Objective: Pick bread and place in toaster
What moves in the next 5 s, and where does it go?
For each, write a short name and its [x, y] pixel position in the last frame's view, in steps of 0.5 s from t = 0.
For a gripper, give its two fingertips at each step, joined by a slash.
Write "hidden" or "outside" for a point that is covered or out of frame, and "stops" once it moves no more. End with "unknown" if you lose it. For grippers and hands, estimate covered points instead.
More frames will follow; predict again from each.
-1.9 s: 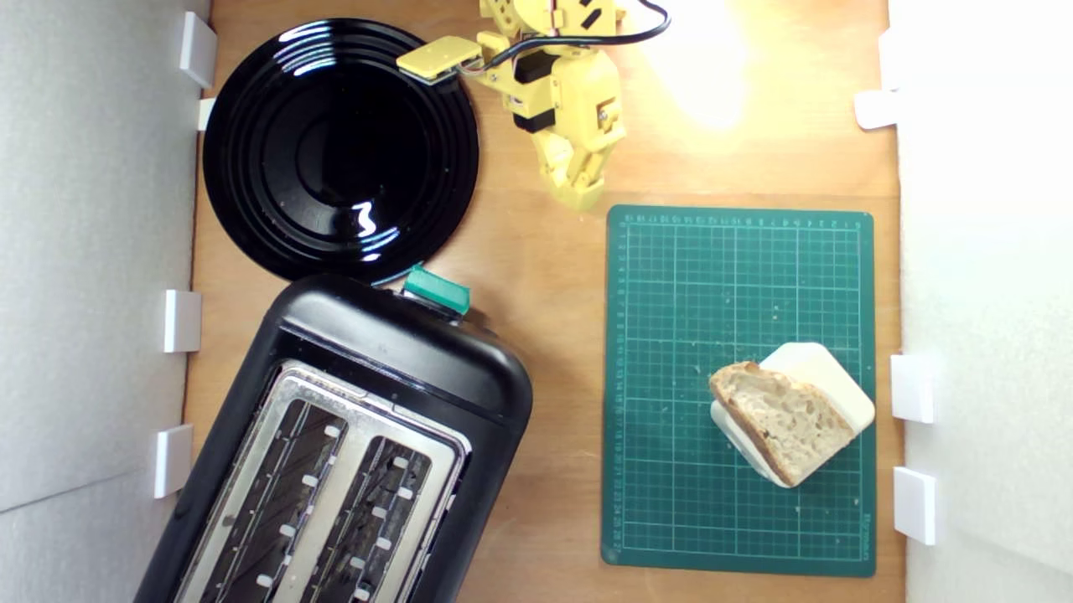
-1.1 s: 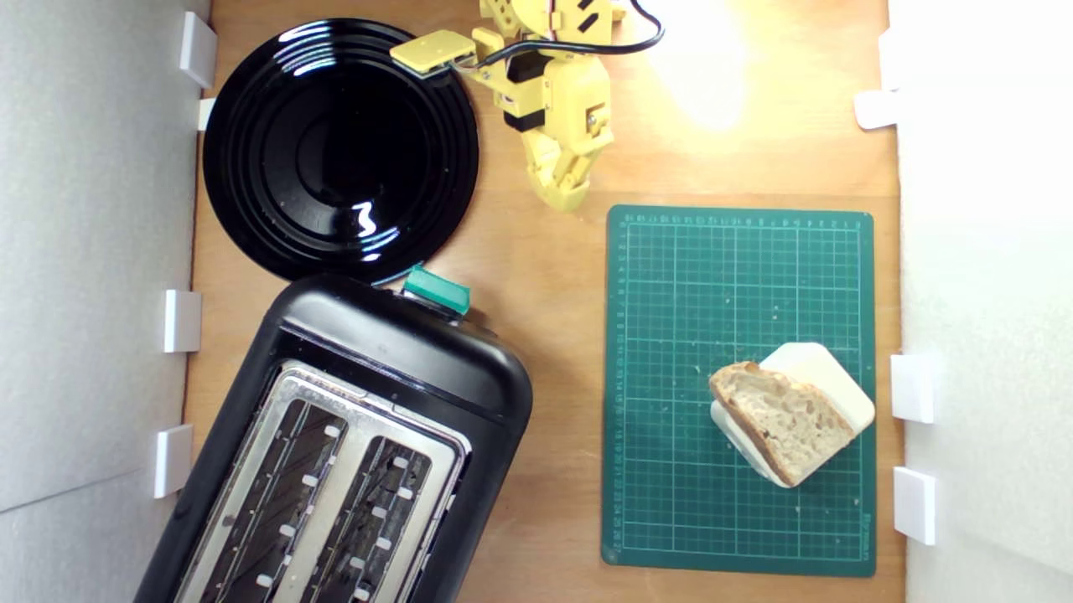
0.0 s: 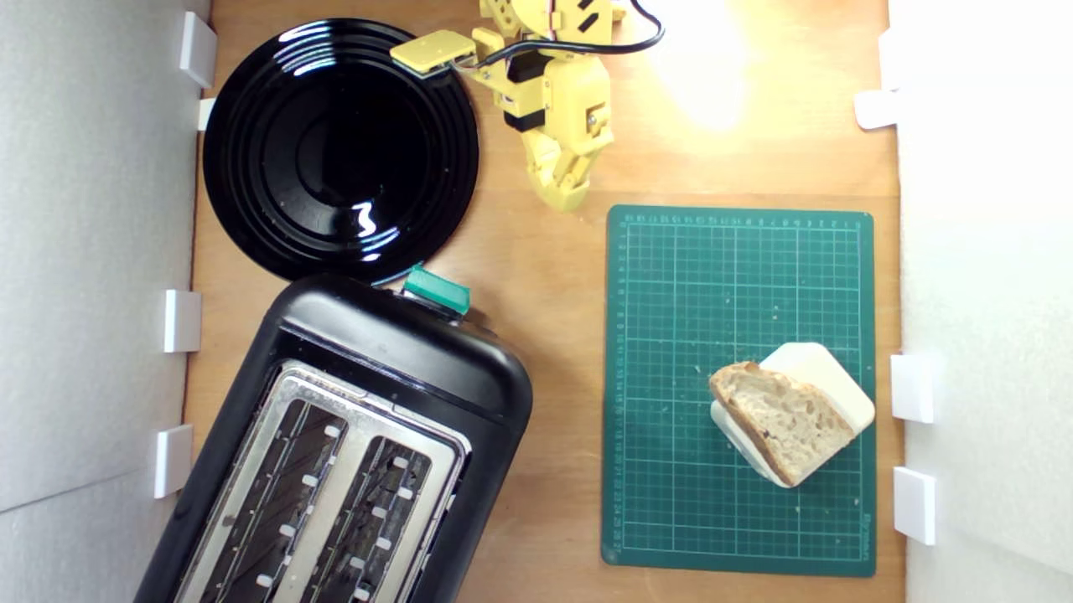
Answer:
robot's right gripper: [555, 207]/[553, 205] [555, 207]/[553, 205] [556, 207]/[554, 204] [554, 214]/[552, 212] [579, 259]/[577, 257] [619, 253]/[618, 252] [637, 246]/[635, 245] [668, 289]/[661, 286] [717, 297]/[691, 294] [726, 316]/[695, 311] [735, 343]/[701, 336]

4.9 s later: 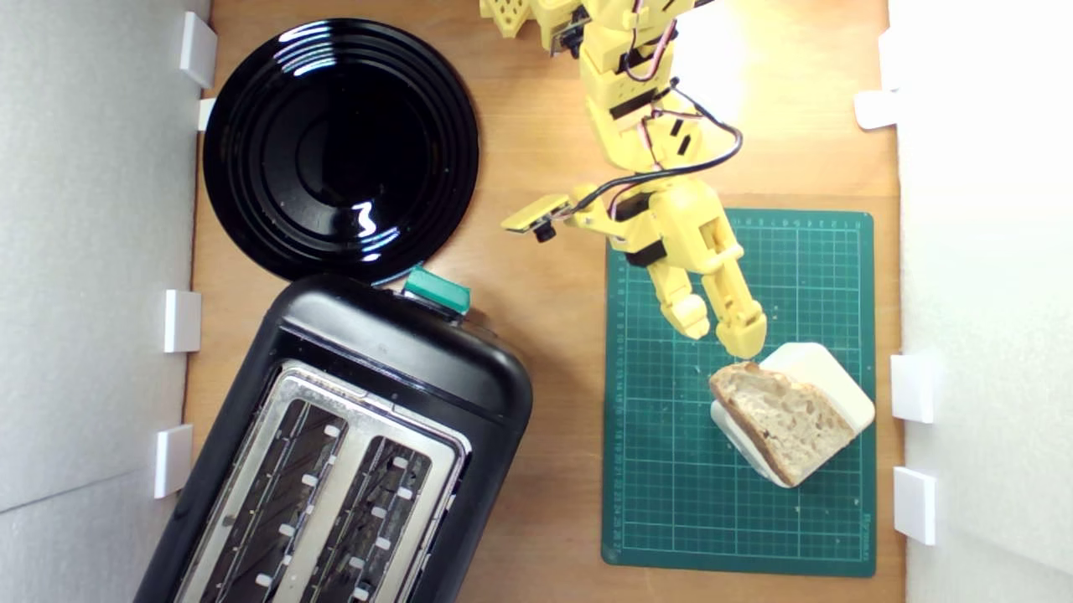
slice of bread: [783, 420] [783, 420] [783, 420] [783, 420] [784, 420] [787, 422] [791, 427] [818, 449] [869, 472] [835, 408] [715, 397]
robot's right gripper: [731, 338]/[697, 331] [744, 357]/[709, 352] [753, 377]/[718, 372] [755, 386]/[720, 380] [755, 388]/[720, 383] [751, 385]/[724, 383] [741, 376]/[726, 375] [759, 389]/[743, 391] [808, 432]/[784, 435] [806, 380]/[767, 381] [712, 363]/[661, 355]

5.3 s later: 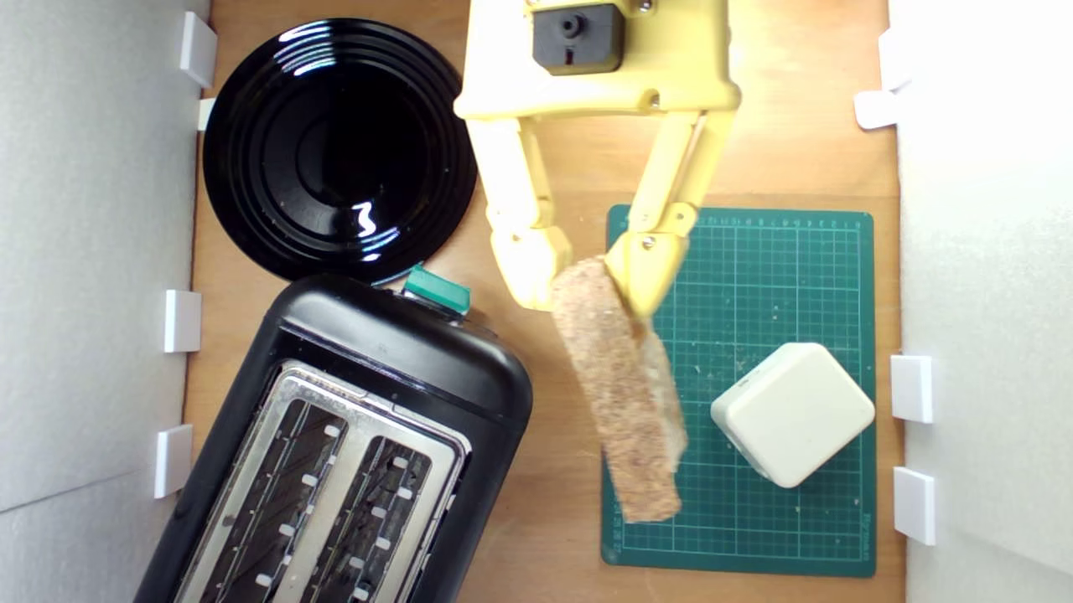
slice of bread: [624, 389] [426, 363] [282, 333] [279, 379] [268, 397] [271, 409] [269, 426] [267, 430] [260, 428] [254, 428] [268, 447]
robot's right gripper: [630, 330]/[577, 317] [407, 298]/[360, 273] [294, 277]/[255, 242] [289, 339]/[251, 304] [263, 357]/[228, 320] [277, 385]/[244, 349] [275, 407]/[240, 371] [275, 407]/[240, 371] [254, 399]/[221, 362] [255, 403]/[222, 367] [275, 429]/[244, 396]

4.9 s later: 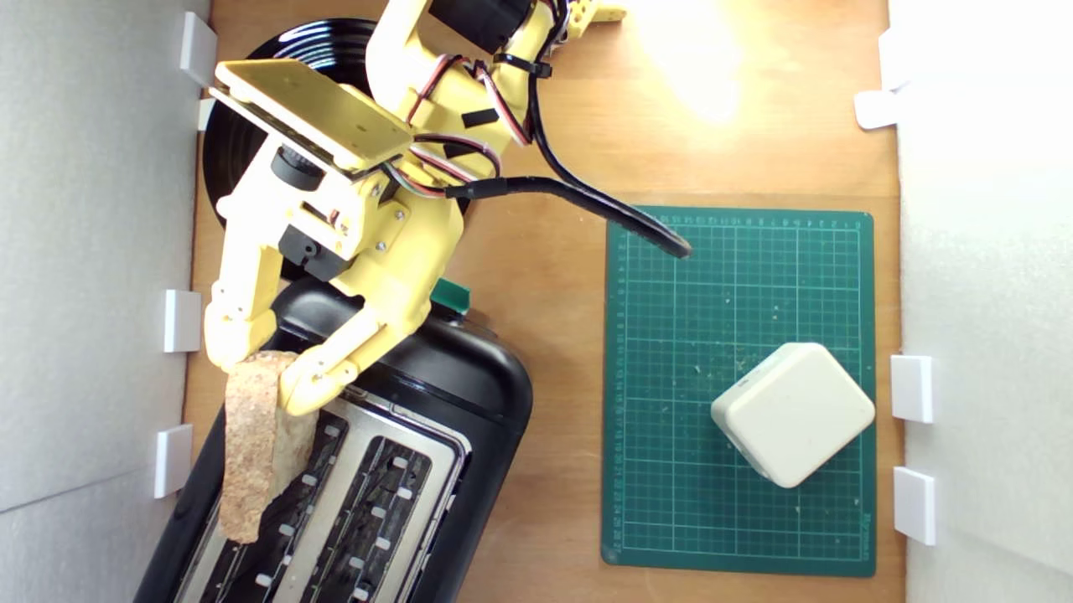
slice of bread: [265, 442] [285, 477] [285, 486] [285, 486] [291, 483] stops
robot's right gripper: [272, 426]/[241, 392] [308, 455]/[279, 427] [317, 463]/[288, 435] [317, 462]/[288, 435] [324, 477]/[279, 435] [369, 490]/[319, 451] [365, 493]/[302, 446] [325, 478]/[265, 428] [343, 485]/[278, 434] [392, 437]/[324, 381] [517, 314]/[472, 279]

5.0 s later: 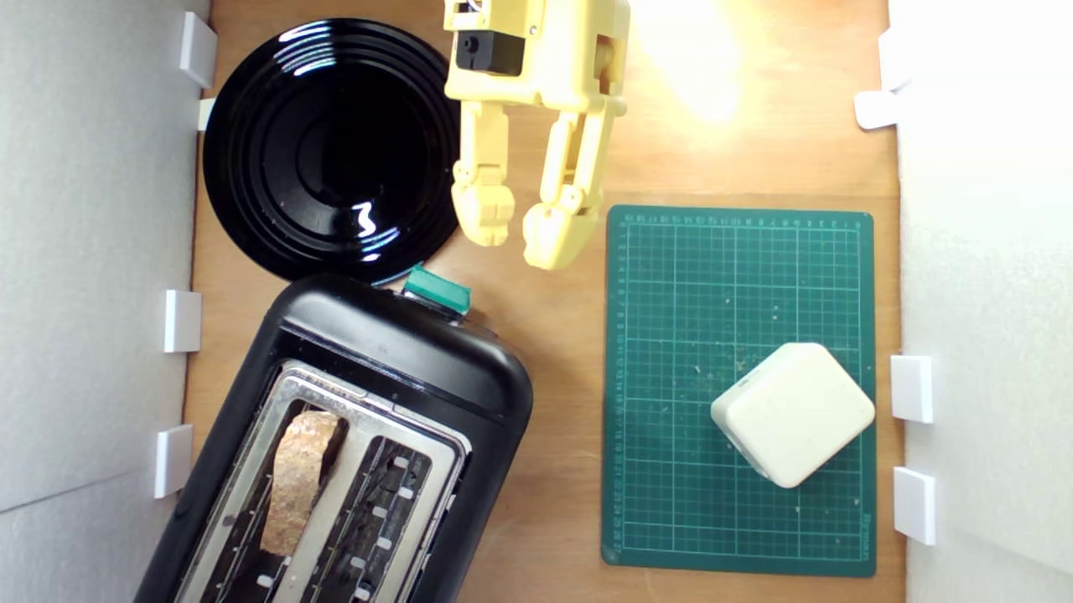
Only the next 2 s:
robot's right gripper: [517, 314]/[472, 279] [568, 266]/[537, 245] [563, 248]/[548, 237] [570, 236]/[562, 231] [564, 216]/[558, 211]

